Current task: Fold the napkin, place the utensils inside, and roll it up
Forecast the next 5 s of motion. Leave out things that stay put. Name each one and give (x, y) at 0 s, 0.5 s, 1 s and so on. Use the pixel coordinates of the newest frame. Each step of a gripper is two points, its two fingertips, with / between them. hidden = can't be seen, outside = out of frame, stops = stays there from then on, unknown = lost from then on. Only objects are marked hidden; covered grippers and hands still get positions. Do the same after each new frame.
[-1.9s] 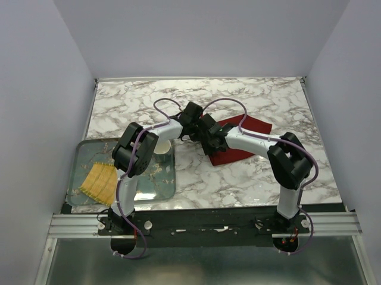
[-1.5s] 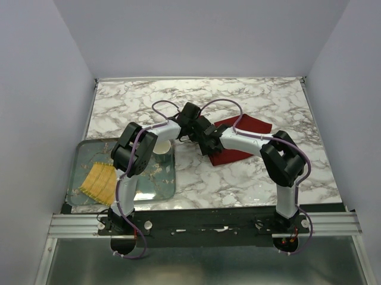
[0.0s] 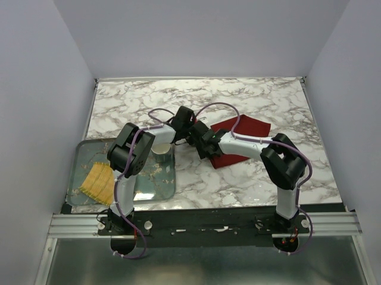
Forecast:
robot's left gripper: (208, 141)/(208, 141) (207, 142)/(207, 142) (199, 136)/(206, 133) (197, 131)/(207, 127) (210, 142)/(211, 142) (213, 142)/(213, 142) stops
robot's right gripper: (204, 154)/(213, 150) (211, 150)/(211, 150) (208, 148)/(208, 148) (212, 148)/(212, 148) (213, 149)/(213, 149) (213, 149)/(213, 149) (214, 147)/(216, 148) (216, 144)/(224, 141) (213, 159)/(223, 153) (213, 157)/(227, 149) (216, 153)/(222, 150)

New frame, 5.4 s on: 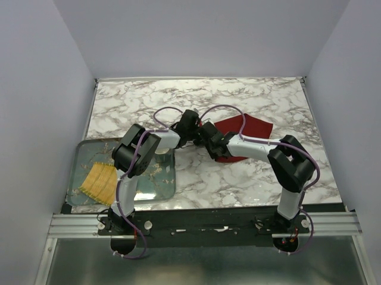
robot's left gripper: (213, 140)/(213, 140) (209, 140)/(209, 140) (200, 136)/(208, 134) (197, 139)/(210, 133) (203, 137)/(203, 137) (209, 133)/(209, 133) (207, 137)/(207, 137) (207, 136)/(207, 136) (206, 136)/(206, 136) (206, 135)/(206, 135) (198, 135)/(207, 134)
robot's right gripper: (216, 152)/(216, 152) (215, 152)/(215, 152) (214, 153)/(214, 153) (215, 154)/(215, 154) (215, 154)/(215, 154) (215, 154)/(215, 154) (217, 154)/(219, 154) (213, 148)/(223, 144) (209, 151)/(217, 147) (210, 148)/(210, 148) (216, 150)/(216, 150)

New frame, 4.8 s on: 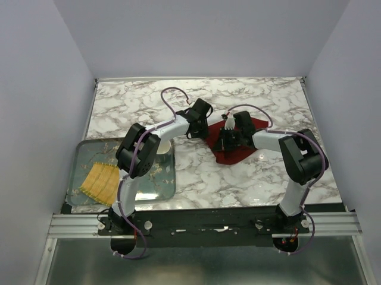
robot's left gripper: (201, 136)/(207, 135) (202, 143)/(208, 142) (214, 143)/(214, 143) (216, 142)/(216, 142) stops
robot's right gripper: (213, 149)/(213, 149) (218, 150)/(218, 150) (219, 150)/(219, 150) (219, 149)/(220, 150) (217, 137)/(224, 136) (217, 157)/(229, 152) (223, 155)/(231, 152) (225, 154)/(233, 153) (227, 155)/(230, 155) (228, 156)/(232, 156) (231, 157)/(238, 157)

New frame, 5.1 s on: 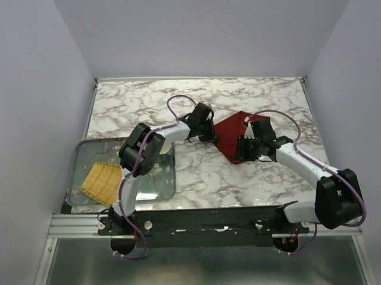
dark red napkin: (242, 135) (242, 135) (240, 134) (240, 134) (240, 134) (239, 134) (237, 135) (236, 136) (234, 137) (233, 138) (231, 137)
robot's left gripper: (217, 140)/(217, 140) (217, 140)/(217, 140) (217, 140)/(217, 140) (217, 140)/(217, 140) (216, 139)/(216, 139) (215, 139)/(216, 139) (204, 144)/(214, 141) (207, 143)/(215, 138) (209, 139)/(209, 139) (207, 142)/(207, 142) (206, 143)/(206, 143)
robot's right gripper: (233, 159)/(237, 159) (234, 162)/(234, 162) (229, 157)/(236, 155) (221, 154)/(234, 151) (219, 148)/(228, 146) (224, 146)/(224, 146) (219, 147)/(219, 147) (217, 149)/(217, 149) (217, 149)/(217, 149) (218, 150)/(226, 149) (213, 148)/(218, 146)

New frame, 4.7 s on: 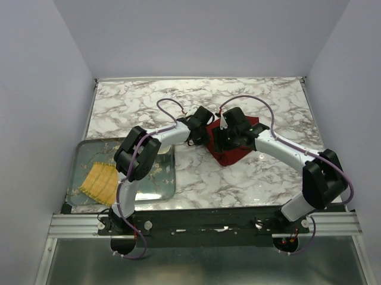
dark red napkin: (232, 138) (230, 137) (229, 137) (226, 138) (223, 139) (220, 141) (220, 141) (221, 140) stops
robot's left gripper: (207, 142)/(207, 142) (206, 143)/(206, 143) (207, 144)/(207, 144) (205, 145)/(205, 145) (197, 142)/(206, 140) (191, 144)/(206, 141) (202, 148)/(202, 148) (202, 146)/(202, 146) (201, 145)/(201, 145) stops
robot's right gripper: (215, 149)/(224, 146) (212, 150)/(217, 148) (209, 156)/(217, 152) (213, 151)/(213, 151) (206, 154)/(206, 154) (207, 159)/(207, 159) (207, 159)/(207, 159) (208, 158)/(208, 158) (212, 148)/(216, 149) (217, 158)/(225, 155) (225, 156)/(226, 156)

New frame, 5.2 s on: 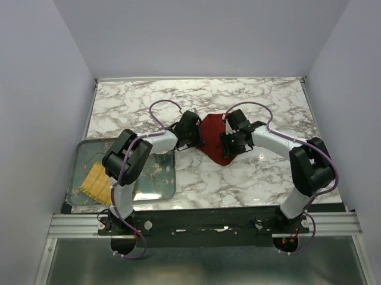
robot's left gripper: (203, 143)/(203, 143) (204, 143)/(204, 143) (204, 143)/(204, 143) (204, 143)/(204, 143) (204, 142)/(204, 142) (204, 141)/(204, 141) (201, 139)/(203, 138) (190, 138)/(204, 136) (193, 148)/(205, 143) (196, 146)/(203, 144) (202, 140)/(205, 139)
robot's right gripper: (223, 157)/(231, 155) (214, 149)/(219, 146) (209, 158)/(215, 154) (209, 157)/(217, 151) (210, 158)/(218, 151) (210, 155)/(215, 151) (211, 153)/(212, 152) stops

